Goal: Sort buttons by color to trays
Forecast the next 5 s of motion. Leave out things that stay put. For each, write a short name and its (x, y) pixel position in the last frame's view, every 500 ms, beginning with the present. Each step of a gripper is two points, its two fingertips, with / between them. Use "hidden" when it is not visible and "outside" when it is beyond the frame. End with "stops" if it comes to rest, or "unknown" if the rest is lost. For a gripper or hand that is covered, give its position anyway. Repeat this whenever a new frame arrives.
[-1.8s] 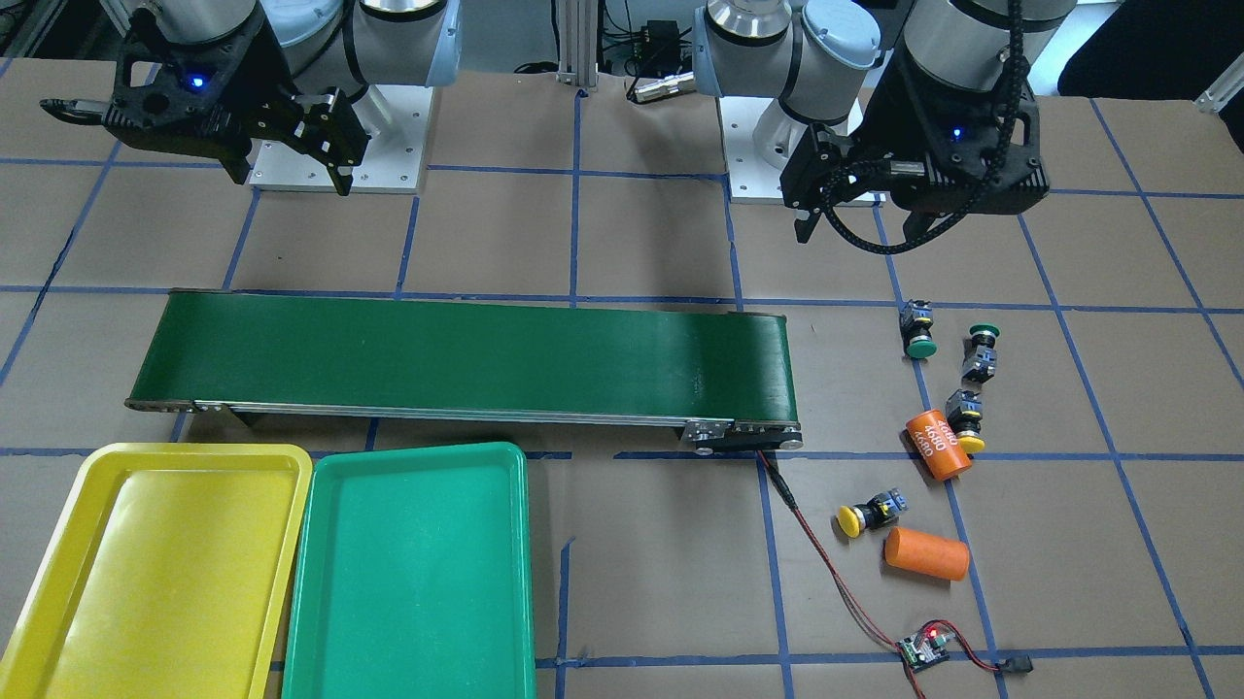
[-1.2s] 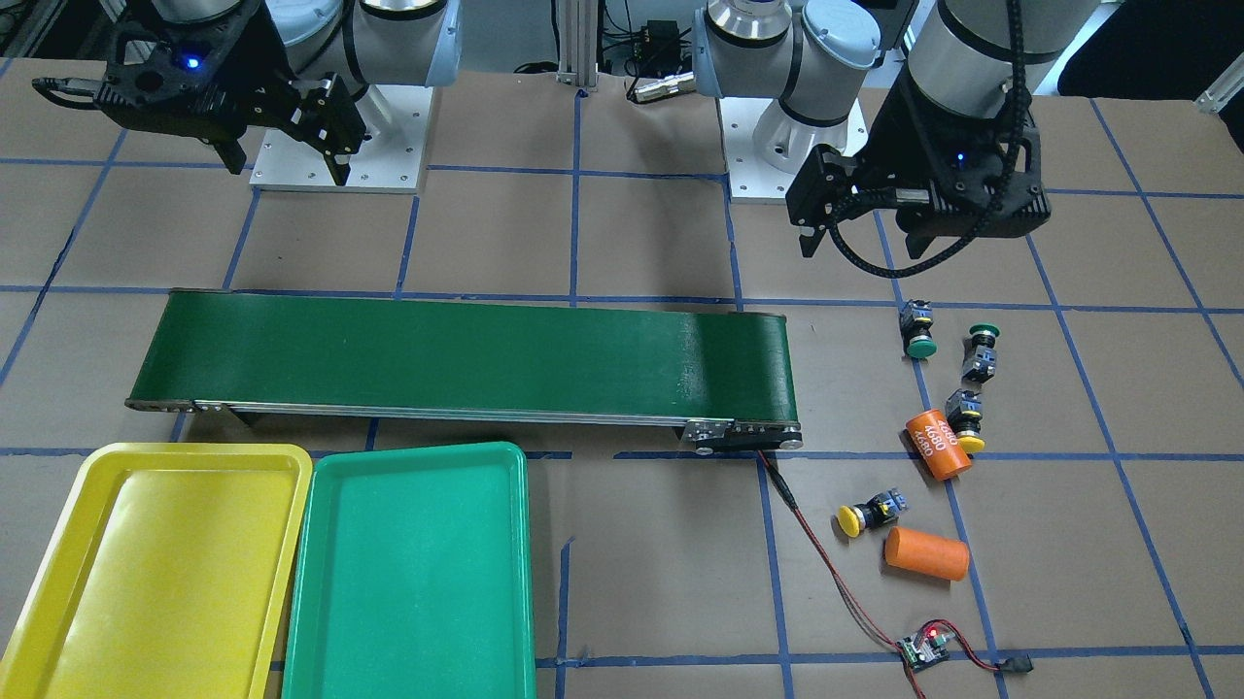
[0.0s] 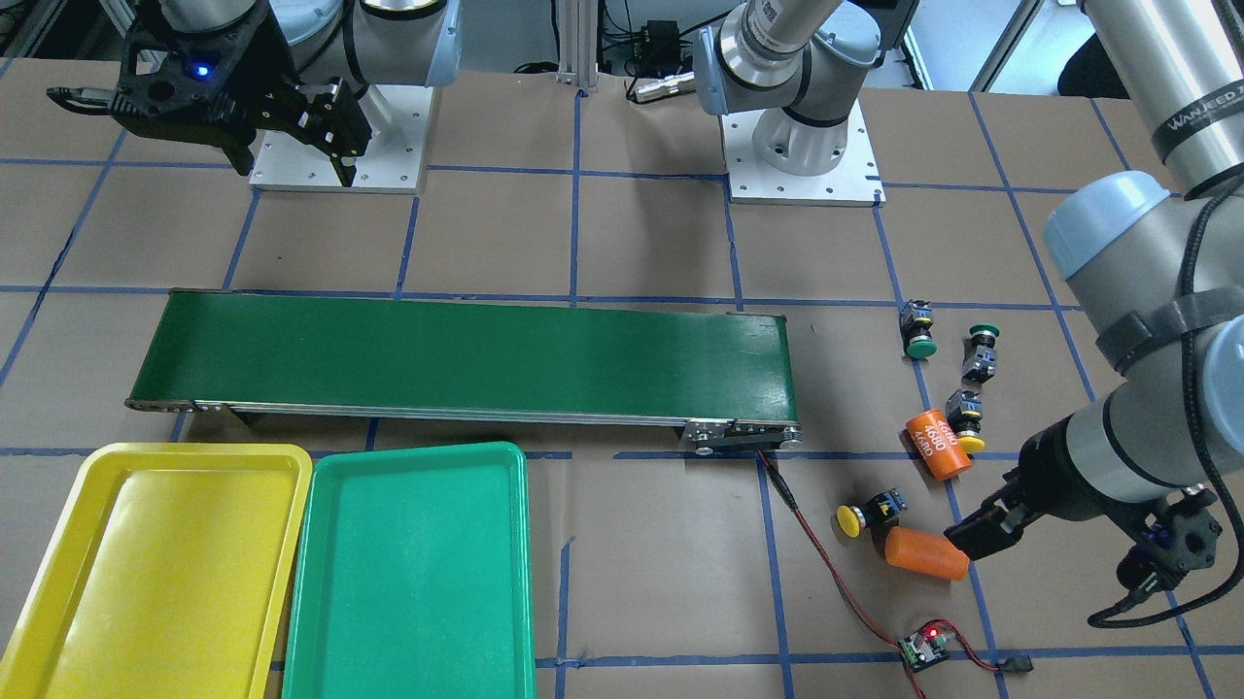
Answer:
plain orange cylinder: (927, 553) (927, 553) (927, 550) (928, 546) (932, 541) (869, 483) (795, 416) (725, 356) (707, 359) (690, 361) (675, 361)
robot's left gripper: (1005, 484)/(950, 536) (985, 508)/(949, 570) (946, 518)/(913, 575) (951, 522)/(919, 573) (953, 542)/(933, 571) (902, 456)/(884, 488) (798, 361)/(787, 395) (740, 341)/(732, 376) (746, 323)/(730, 386) (856, 345)/(829, 402) (940, 421)/(914, 476)

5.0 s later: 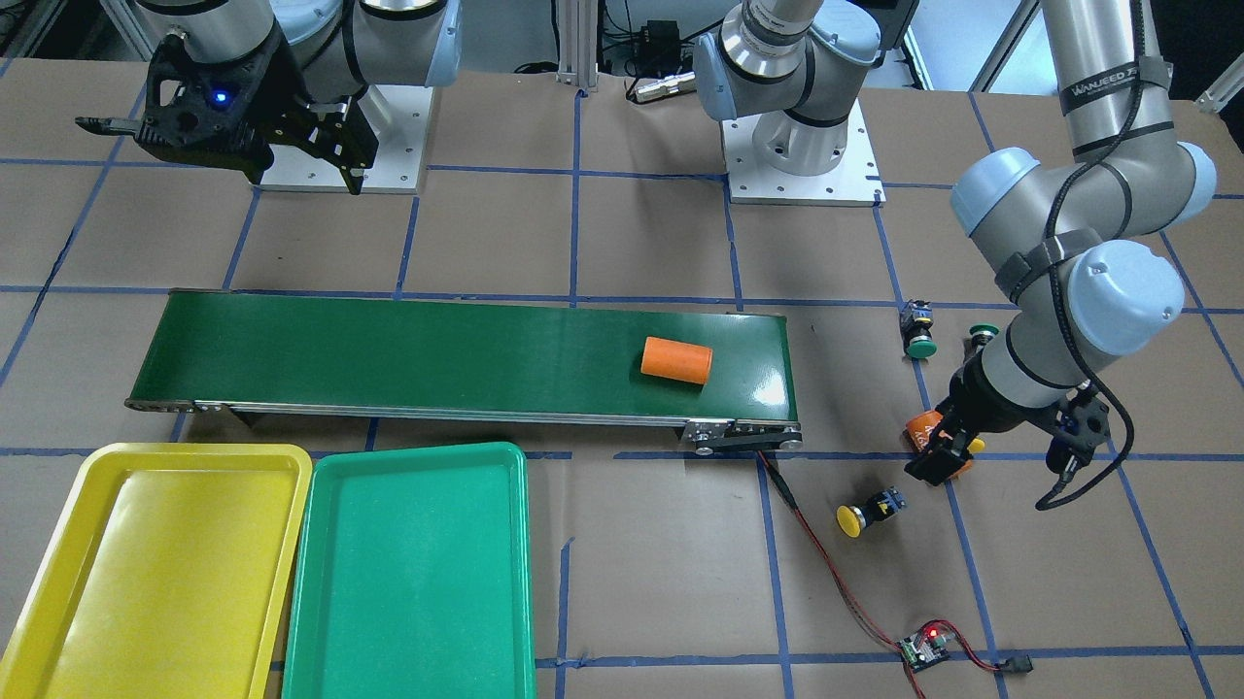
plain orange cylinder: (676, 361) (660, 360) (644, 359) (628, 359) (611, 358) (594, 357) (578, 356) (561, 355) (546, 354) (531, 353) (516, 351)
yellow push button: (871, 513) (871, 513) (871, 513) (871, 513) (869, 502) hidden hidden hidden hidden hidden (714, 369)
robot's left gripper: (939, 416)/(912, 472) (924, 462)/(911, 525) (893, 480)/(883, 544) (878, 481)/(864, 537) (869, 494)/(861, 522) (864, 470)/(855, 490) (803, 388)/(785, 400) (770, 367)/(746, 368) (753, 365)/(729, 363) (766, 362)/(710, 357) (878, 376)/(804, 385)

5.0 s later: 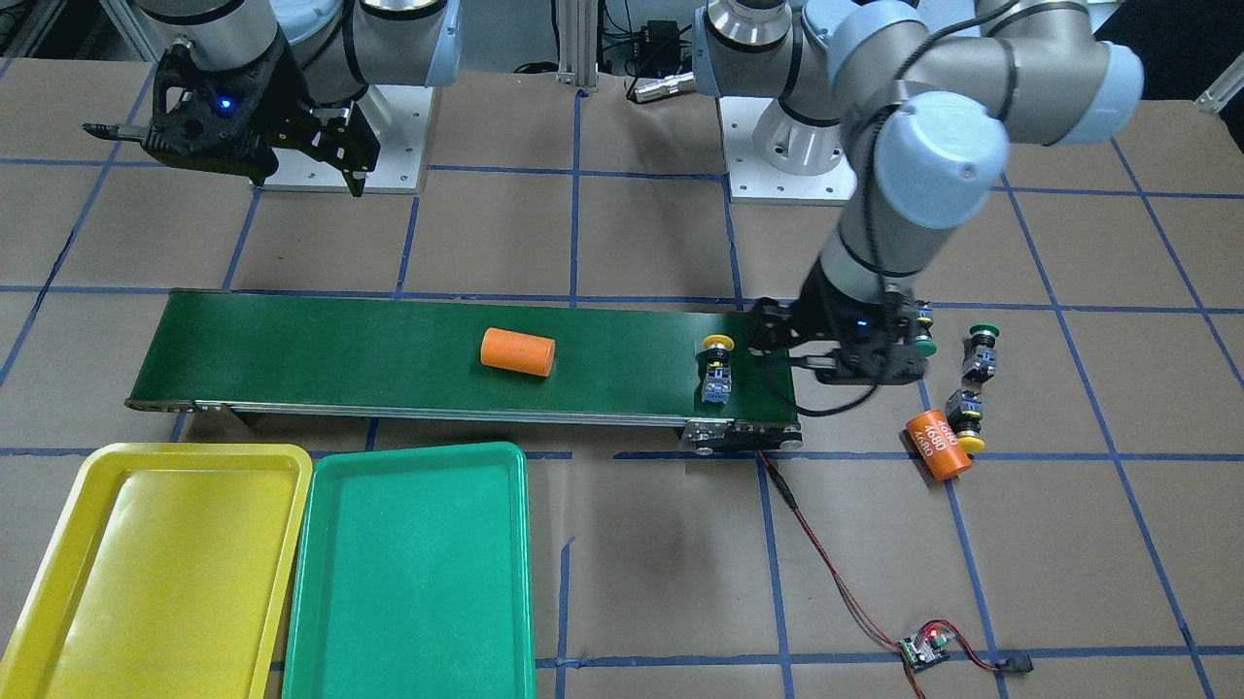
plain orange cylinder: (517, 351) (497, 351) (480, 351) (464, 350) (447, 350) (432, 349) (417, 348) (401, 348) (380, 347) (359, 346) (342, 346)
orange cylinder labelled 4680: (937, 445) (937, 445) (937, 446) (938, 447) (939, 448) (881, 418) (813, 382) (745, 346) (718, 344) (701, 348) (694, 354)
yellow push button: (715, 369) (697, 368) (680, 367) (664, 366) (648, 365) (633, 364) (618, 364) (603, 363) (582, 363) (561, 363) (544, 363)
robot's left gripper: (870, 373)/(794, 379) (948, 439)/(897, 475) (962, 441)/(909, 469) (951, 432)/(902, 458) (940, 440)/(911, 455) (896, 409)/(875, 434) (756, 344)/(745, 378) (723, 325)/(717, 360) (710, 325)/(705, 359) (697, 332)/(693, 366) (701, 330)/(694, 371)
robot's right gripper: (356, 189)/(266, 179) (356, 189)/(266, 179) (347, 191)/(256, 179) (348, 192)/(258, 181) (351, 198)/(261, 187) (350, 205)/(260, 193) (351, 206)/(261, 195) (354, 216)/(264, 205) (378, 256)/(294, 247) (414, 271)/(334, 266) (442, 299)/(365, 290)

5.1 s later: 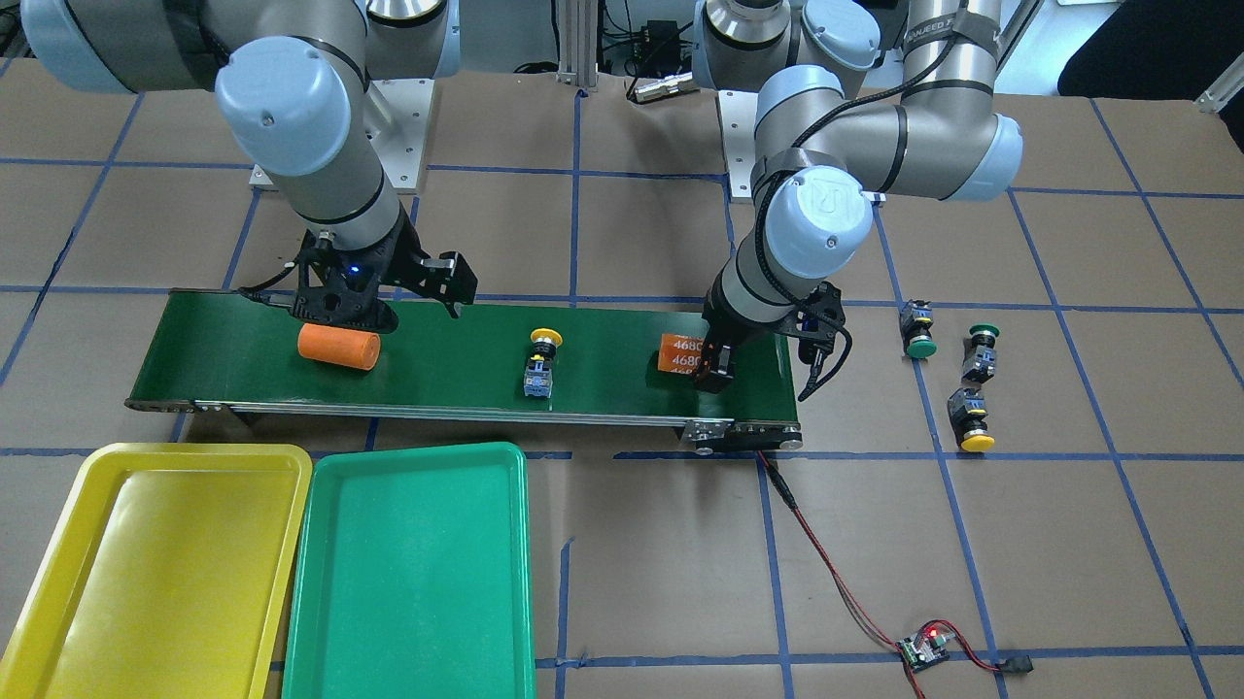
plain orange cylinder: (338, 346) (323, 344) (309, 343) (294, 342) (279, 341) (264, 340) (247, 339) (228, 339) (208, 338) (193, 337) (177, 336)
orange cylinder labelled 4680: (692, 355) (678, 356) (664, 357) (650, 358) (635, 359) (620, 360) (603, 361) (583, 360) (564, 359) (549, 359) (534, 358)
yellow push button: (540, 363) (526, 364) (511, 364) (495, 365) (476, 367) (457, 368) (392, 396) (275, 452) (159, 508) (157, 523) (157, 537)
yellow push button: (970, 421) (970, 421) (970, 421) (970, 421) (970, 421) (970, 421) (943, 412) (885, 394) (827, 375) (785, 368) (744, 362)
robot's left gripper: (709, 325)/(698, 375) (808, 322)/(785, 381) (978, 342)/(941, 386) (1049, 399)/(993, 424) (1026, 423)/(963, 427) (1002, 424)/(943, 418) (976, 415)/(947, 412) (943, 397)/(923, 400) (825, 366)/(802, 367) (745, 345)/(721, 343) (732, 347)/(707, 345)
robot's right gripper: (452, 305)/(375, 296) (495, 323)/(421, 312) (513, 334)/(441, 323) (523, 350)/(456, 341) (501, 358)/(476, 355) (465, 361)/(438, 358) (325, 387)/(296, 382) (220, 441)/(190, 439) (183, 497)/(153, 495) (169, 529)/(138, 528) (176, 539)/(119, 535)

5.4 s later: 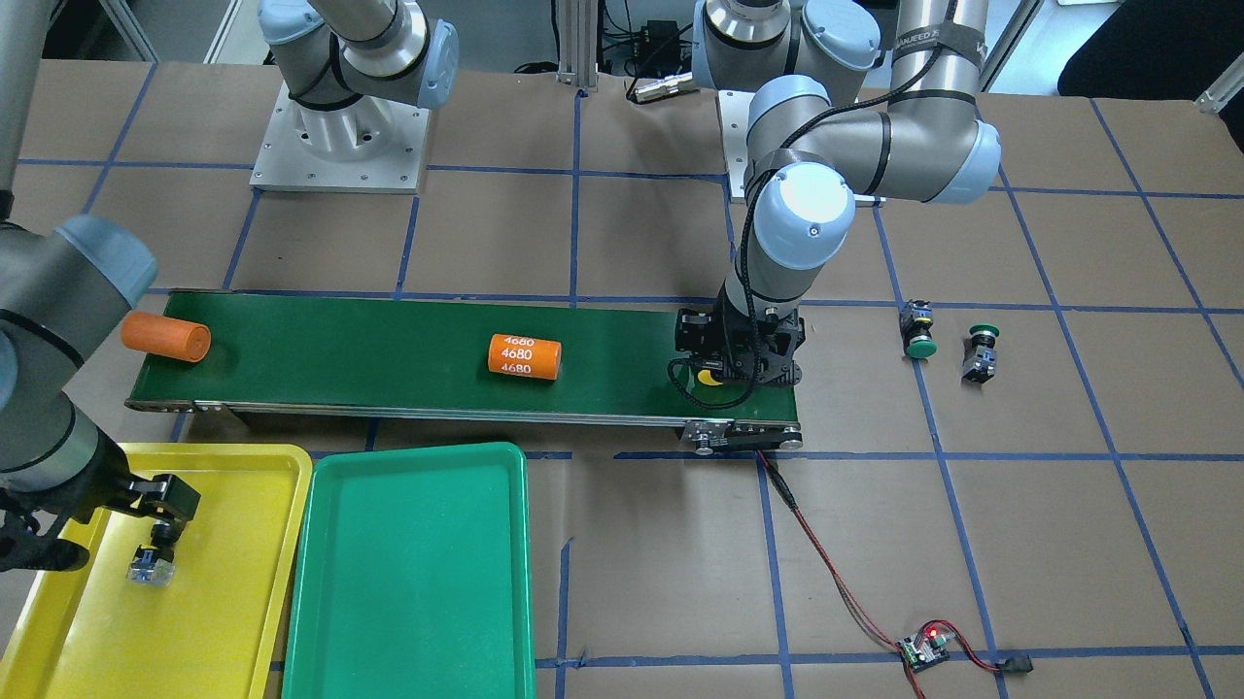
plain orange cylinder: (165, 336) (139, 334) (103, 332) stops
orange cylinder labelled 4680: (523, 357) (508, 357) (488, 356) (471, 355) (455, 354) (439, 353) (424, 352) (409, 352) (390, 351) (369, 350) (350, 349)
yellow push button: (711, 357) (698, 355) (679, 352) (662, 351) (645, 350) (629, 349) (615, 349) (601, 349) (583, 349) (563, 348) (544, 348)
green push button: (917, 330) (917, 330) (917, 330) (917, 330) (917, 330) (914, 332) (904, 338) (894, 344) (838, 352) (772, 360) (721, 364)
robot's left gripper: (754, 364)/(696, 359) (819, 336)/(748, 331) (899, 321)/(834, 312) (933, 338)/(872, 329) (944, 334)/(884, 325) (935, 325)/(881, 319) (914, 325)/(893, 323) (870, 357)/(848, 354) (783, 360)/(759, 358) (748, 353)/(722, 351) (756, 347)/(702, 341)
robot's right gripper: (178, 514)/(89, 507) (178, 390)/(83, 384) (210, 306)/(117, 300) (232, 298)/(143, 294) (237, 300)/(147, 296) (230, 306)/(139, 302) (227, 314)/(134, 310) (230, 315)/(137, 311) (234, 317)/(143, 314) (254, 319)/(165, 317) (313, 319)/(226, 318)

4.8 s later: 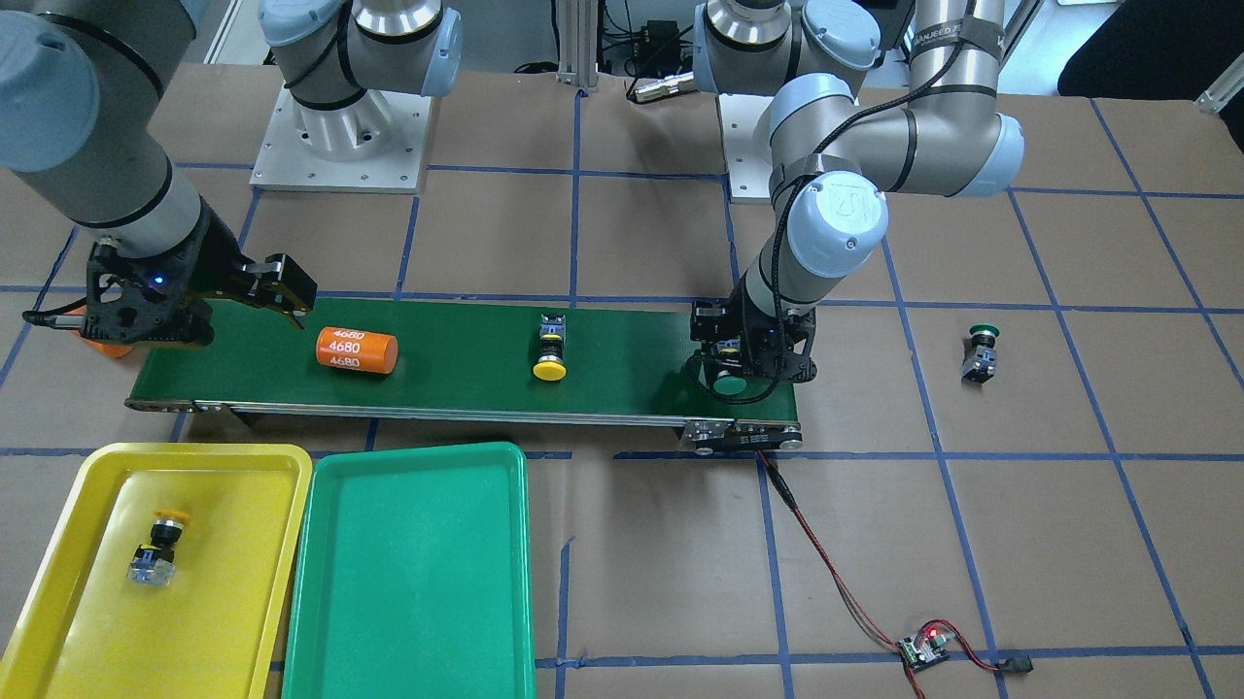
orange cylinder labelled 4680: (356, 349) (338, 349) (331, 349) (304, 348) (290, 347) (276, 346) (262, 346) hidden hidden hidden (194, 344)
yellow push button: (550, 348) (533, 348) (525, 347) (501, 346) (486, 347) (472, 349) (458, 351) (372, 390) (281, 432) (244, 477) (210, 518)
green push button: (727, 365) (709, 362) (702, 361) (677, 361) (663, 361) (650, 360) (637, 359) (618, 358) (599, 357) (584, 357) (570, 357)
green push button: (982, 353) (982, 353) (982, 353) (982, 353) (980, 353) (979, 353) (978, 353) (906, 345) (829, 336) (764, 338) (704, 340)
robot's left gripper: (747, 349)/(708, 346) (810, 332)/(740, 329) (963, 352)/(902, 350) (994, 358)/(933, 351) (1006, 361)/(947, 354) (991, 357)/(936, 350) (975, 364)/(954, 361) (940, 360)/(918, 357) (833, 343)/(810, 342) (729, 329)/(706, 329) (707, 337)/(685, 338)
robot's right gripper: (297, 320)/(209, 318) (355, 315)/(273, 313) (412, 315)/(333, 310) (478, 334)/(402, 327) (499, 342)/(427, 335) (501, 343)/(434, 336) (481, 346)/(455, 343) (456, 356)/(431, 353) (334, 425)/(305, 420) (260, 492)/(231, 488) (239, 516)/(211, 511)

